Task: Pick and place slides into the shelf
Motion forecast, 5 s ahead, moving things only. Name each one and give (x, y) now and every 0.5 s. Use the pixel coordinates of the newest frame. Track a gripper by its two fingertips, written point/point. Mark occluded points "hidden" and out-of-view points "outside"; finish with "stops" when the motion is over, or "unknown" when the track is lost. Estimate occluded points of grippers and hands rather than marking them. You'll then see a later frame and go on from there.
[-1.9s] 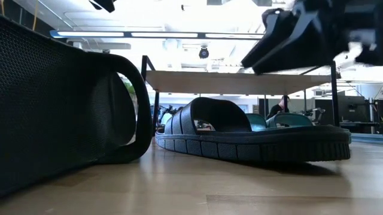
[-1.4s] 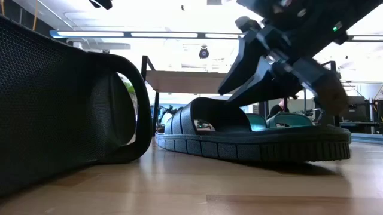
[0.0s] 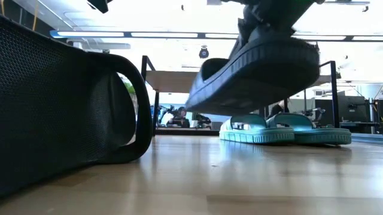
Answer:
black slide sandal: (254, 79) (244, 97) (233, 114) (223, 132) (223, 132) (223, 132) (225, 132) stops
robot's right gripper: (231, 80)/(231, 80) (231, 115)/(231, 115) (219, 114)/(219, 114) (218, 114)/(218, 114) (219, 115)/(219, 115) (219, 118)/(219, 113) (219, 116)/(219, 104) (222, 114)/(223, 102) (225, 105)/(226, 94) (252, 86)/(250, 81) (323, 41)/(323, 41)

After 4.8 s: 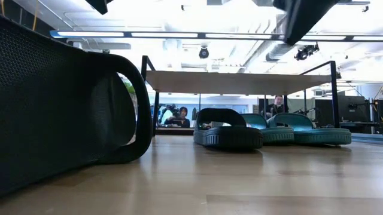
black slide sandal: (227, 131) (227, 131) (227, 131) (227, 131) (221, 131) (215, 130) stops
robot's left gripper: (110, 17)/(98, 5) (109, 17)/(97, 5) (110, 17)/(97, 4) (110, 17)/(97, 5) (109, 17)/(97, 4) (109, 17)/(97, 4) (109, 17)/(97, 4) (109, 18)/(96, 5) (109, 30)/(96, 20) stops
robot's right gripper: (296, 62)/(292, 63) (343, 70)/(343, 70) (259, 130)/(259, 130) (246, 132)/(246, 132) (241, 151)/(241, 151) (234, 147)/(234, 147) (238, 146)/(238, 146) (295, 138)/(295, 138) (347, 142)/(347, 142) (333, 145)/(333, 145) (320, 142)/(320, 142)

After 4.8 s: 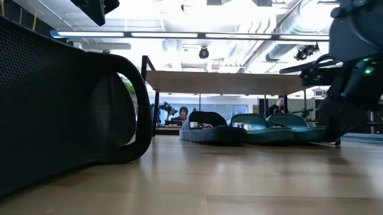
black slide sandal: (65, 107) (65, 107) (65, 107) (65, 107) (65, 107) (62, 107) (105, 94) (159, 77) (214, 60) (212, 80) (201, 100)
robot's left gripper: (108, 29)/(95, 18) (107, 29)/(93, 17) (114, 23)/(101, 9) (118, 18)/(106, 4) (119, 17)/(107, 2) (119, 17)/(109, 0) (122, 14)/outside (121, 15)/outside (121, 15)/outside (107, 6)/outside (69, 7)/outside
robot's right gripper: (321, 142)/(321, 142) (319, 136)/(319, 136) (242, 38)/(242, 38) (206, 69)/(206, 67) (155, 101)/(165, 91) (146, 133)/(160, 122) (162, 126)/(163, 125) (197, 65)/(197, 65) (203, 54)/(203, 54) (199, 90)/(199, 90) (195, 100)/(195, 100)

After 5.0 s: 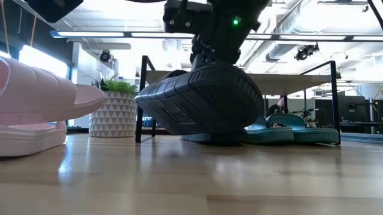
black slide sandal: (201, 100) (193, 117) (193, 121) (188, 125) (183, 129) (180, 131) (180, 131) (176, 131) (172, 130) (168, 129) (167, 129)
robot's left gripper: (69, 7)/outside (88, 19)/outside (88, 37)/(58, 9) (85, 37)/(53, 8) (84, 37)/(53, 8) (84, 37)/(52, 9) (85, 37)/(54, 10) stops
robot's right gripper: (195, 100)/(195, 100) (194, 111)/(194, 111) (193, 116)/(194, 111) (199, 123)/(200, 113) (210, 91)/(210, 81) (287, 107)/(281, 105) (248, 147)/(248, 147) (201, 165)/(201, 165) (179, 152)/(179, 152) (176, 146)/(176, 146) (176, 144)/(176, 144)

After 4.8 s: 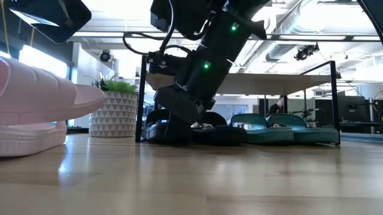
robot's left gripper: (85, 38)/(54, 11) (89, 42)/(60, 18) (99, 56)/(85, 43) outside outside outside outside (22, 55)/(1, 68) (34, 59)/(13, 72) (49, 69)/(30, 82) (54, 67)/(38, 80)
robot's right gripper: (176, 144)/(176, 144) (177, 145)/(177, 145) (184, 135)/(184, 135) (201, 105)/(201, 105) (239, 56)/(239, 56) outside outside stops

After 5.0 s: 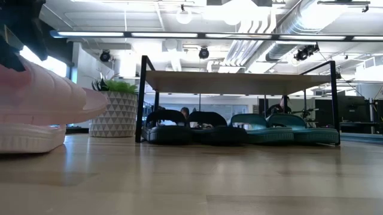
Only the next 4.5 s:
pink slide sandal: (42, 96) (42, 97) (42, 97) (46, 68) (53, 29) hidden (199, 1) (194, 26) (189, 48) (183, 57)
robot's left gripper: (54, 67)/(38, 80) (54, 80)/(38, 93) (50, 86)/(46, 90) (47, 76)/(47, 77) outside outside outside (187, 15)/(187, 15) (179, 51)/(179, 51) (175, 61)/(175, 61)
robot's right gripper: outside outside outside outside outside outside outside (295, 35)/(295, 35) (283, 58)/(283, 58) (283, 73)/(283, 73)

